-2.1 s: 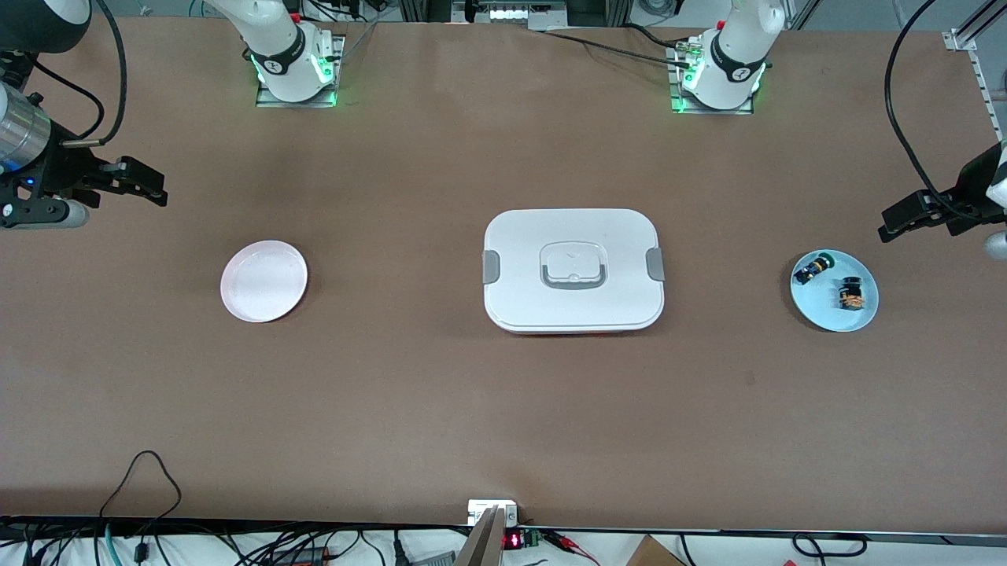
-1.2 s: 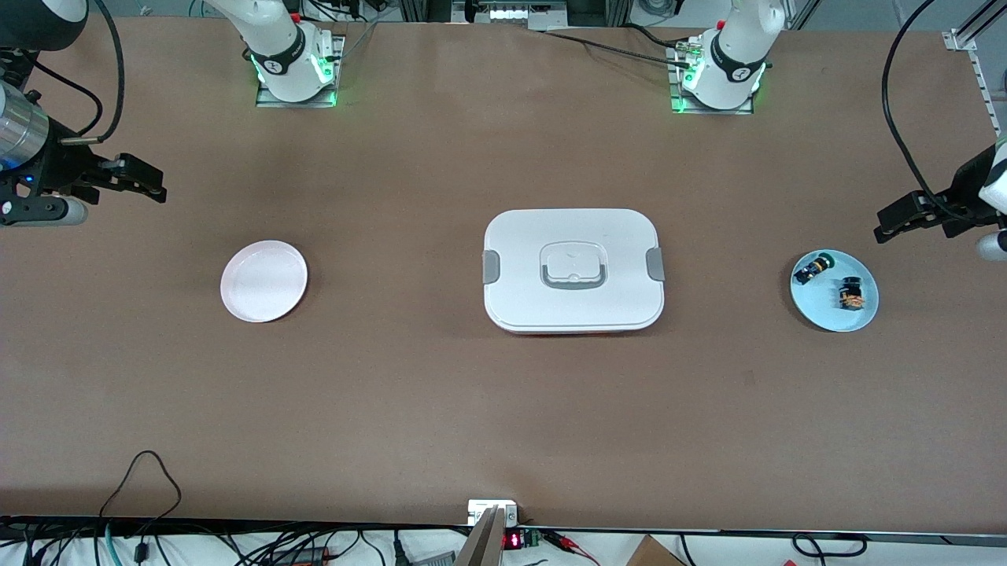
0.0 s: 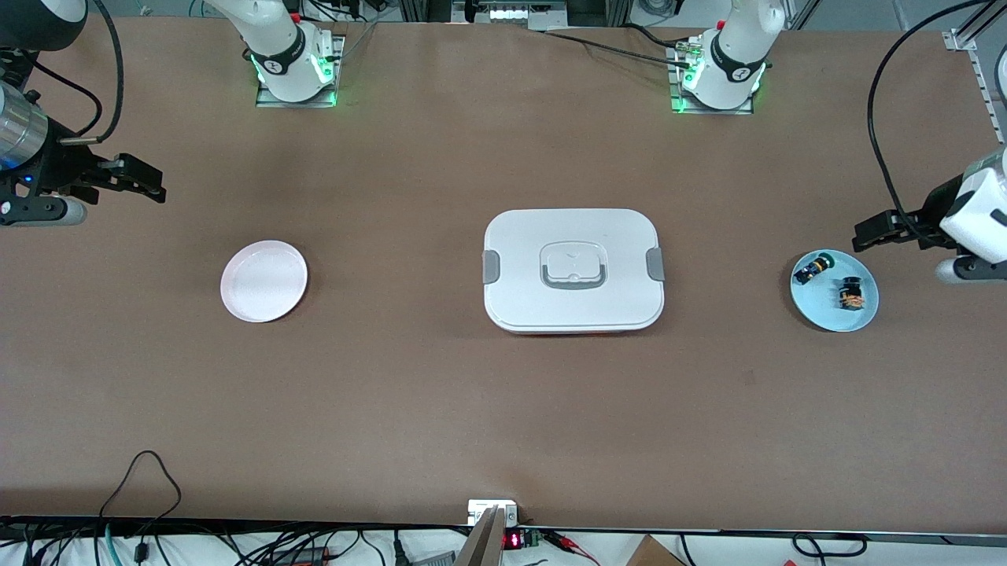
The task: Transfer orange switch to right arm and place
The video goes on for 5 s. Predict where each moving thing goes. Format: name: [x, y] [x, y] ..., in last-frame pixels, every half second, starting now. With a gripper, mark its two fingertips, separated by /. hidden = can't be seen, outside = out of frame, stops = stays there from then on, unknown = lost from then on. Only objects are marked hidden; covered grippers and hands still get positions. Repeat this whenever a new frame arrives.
robot's left gripper: [856, 245]/[917, 243] [835, 256]/[890, 271] [823, 260]/[871, 285] [815, 266]/[855, 299] [817, 280]/[835, 322] [816, 293]/[820, 335] [855, 288]/[854, 329] [859, 281]/[857, 321] [855, 276]/[853, 315] stops
robot's right gripper: [98, 196]/[159, 196] [98, 196]/[159, 196] [97, 196]/[158, 196] [97, 200]/[159, 199] [103, 207]/[164, 206] [111, 212]/[171, 211] [113, 212]/[173, 210] [129, 208]/[188, 205] [137, 213]/[196, 209] [152, 216]/[210, 210] [192, 214]/[244, 204]

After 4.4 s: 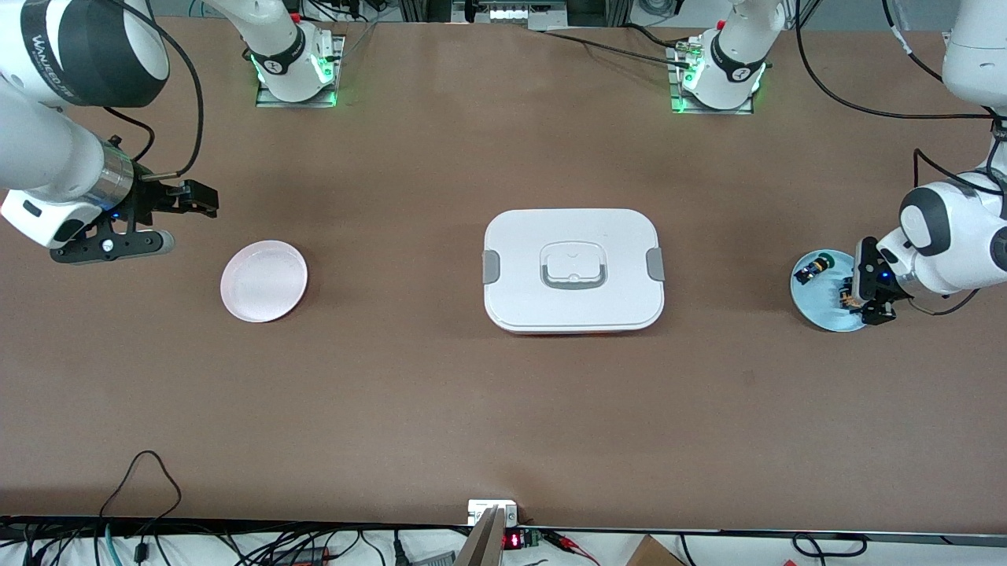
orange and black switch: [851, 292] [851, 292] [851, 292] [797, 297] [741, 302] [651, 290] [531, 253] [464, 232] [447, 231] [436, 232] [432, 233]
robot's left gripper: [856, 273]/[854, 313] [851, 276]/[850, 314] [849, 283]/[848, 312] [832, 291]/[840, 321] [771, 293]/[781, 326] [644, 275]/[652, 313] [516, 234]/[526, 275] [449, 208]/[463, 250] [421, 207]/[434, 250] stops
robot's right gripper: [151, 217]/[209, 211] [187, 214]/[240, 205] [221, 216]/[268, 205] [230, 219]/[275, 210] [237, 224]/[280, 215] [291, 221]/[324, 211] [338, 218]/[358, 210] [373, 214]/[373, 217] [387, 217]/[379, 239] [406, 208]/[401, 236] [410, 217]/[403, 243]

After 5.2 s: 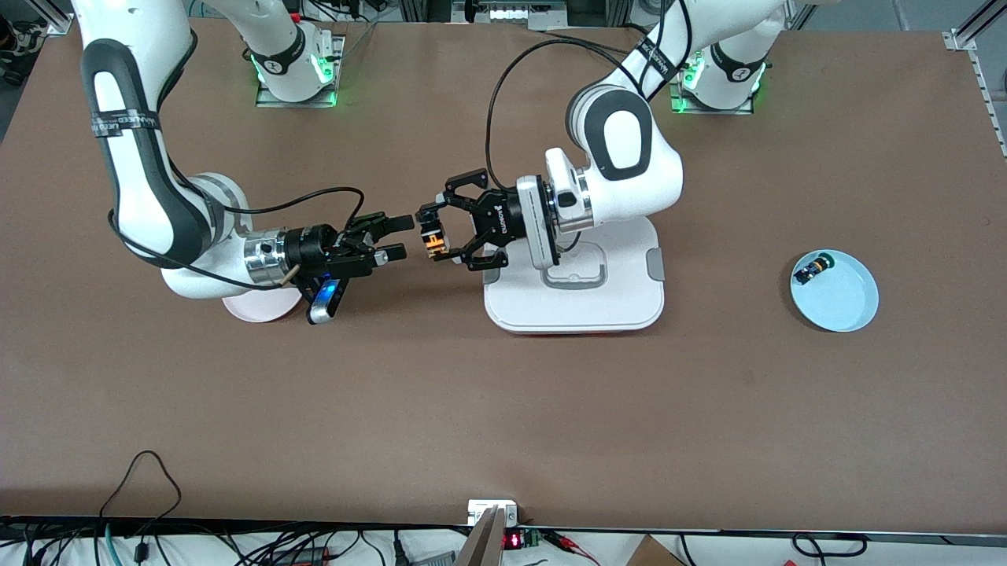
orange and black switch: [431, 233] [431, 233] [433, 234] [434, 235] [435, 237] [437, 241] [437, 242] [437, 241] [427, 241] [405, 236] [380, 229]
robot's left gripper: [420, 212]/[432, 254] [420, 212]/[433, 255] [420, 212]/[433, 255] [420, 213]/[433, 255] [420, 213]/[433, 256] [422, 216]/[435, 258] [427, 211]/[444, 267] [507, 266]/[531, 320] [713, 354]/[742, 389] [829, 332]/[861, 370] [874, 288]/[916, 321]
robot's right gripper: [412, 221]/[404, 248] [425, 214]/[420, 240] [432, 212]/[427, 237] [439, 212]/[435, 238] [444, 218]/[440, 236] [448, 226]/[444, 237] [448, 229]/[444, 239] [448, 229]/[444, 238] [442, 227]/[441, 233] [412, 232]/[415, 233] [385, 220]/[392, 217]

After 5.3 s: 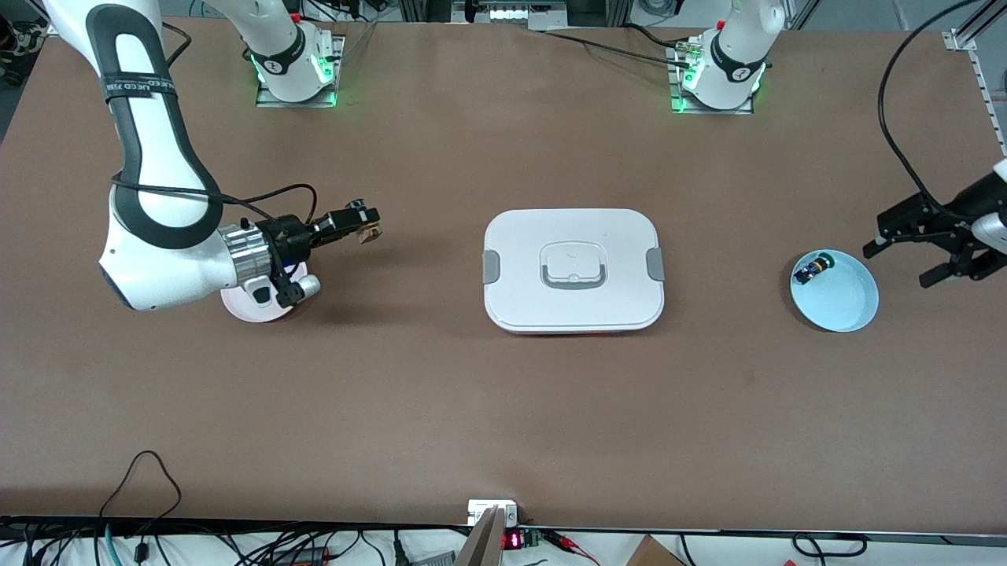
orange and black switch: [365, 225] [336, 229] [302, 239] [272, 257] [253, 277] stops
robot's left gripper: [865, 255]/[918, 282] [840, 223]/[902, 240] [859, 209]/[923, 218] [855, 193]/[917, 191] [864, 222]/[927, 219] [866, 230]/[931, 226] [866, 230]/[930, 225] [855, 239]/[919, 236] stops
robot's right gripper: [365, 220]/[374, 214] [331, 226]/[341, 216] [297, 238]/[308, 225] [262, 264]/[273, 247] [240, 285]/[248, 266] [249, 295]/[255, 277] [257, 292]/[261, 275] [254, 288]/[258, 271] [255, 286]/[259, 269] [247, 298]/[259, 263] [217, 311]/[240, 272]

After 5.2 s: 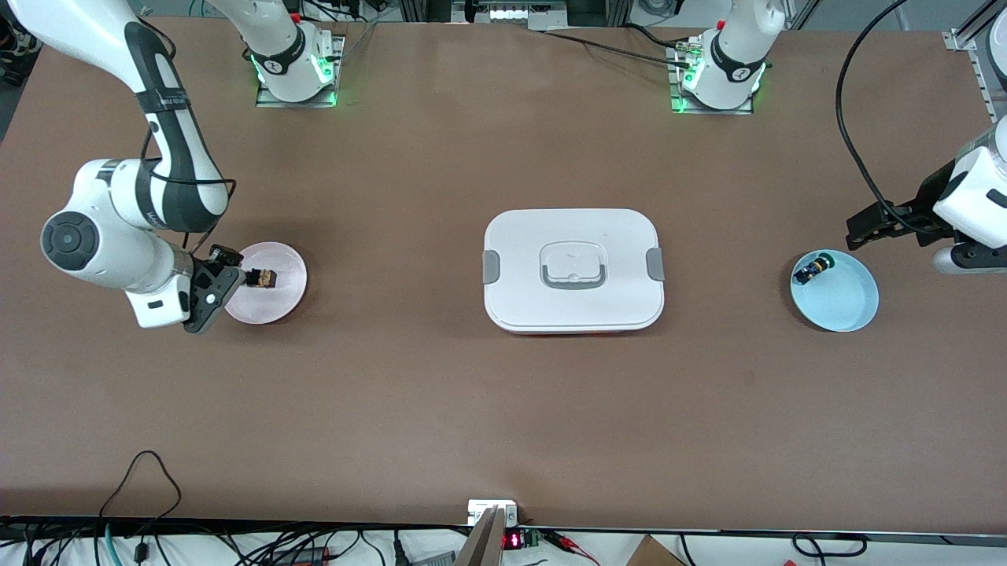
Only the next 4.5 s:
robot's right gripper: [210, 310]/[238, 272] [204, 275]/[243, 252] [208, 246]/[254, 238] [135, 258]/[193, 251] [95, 241]/[156, 245] [102, 234]/[161, 236] [94, 210]/[153, 212] [84, 207]/[145, 209] stops

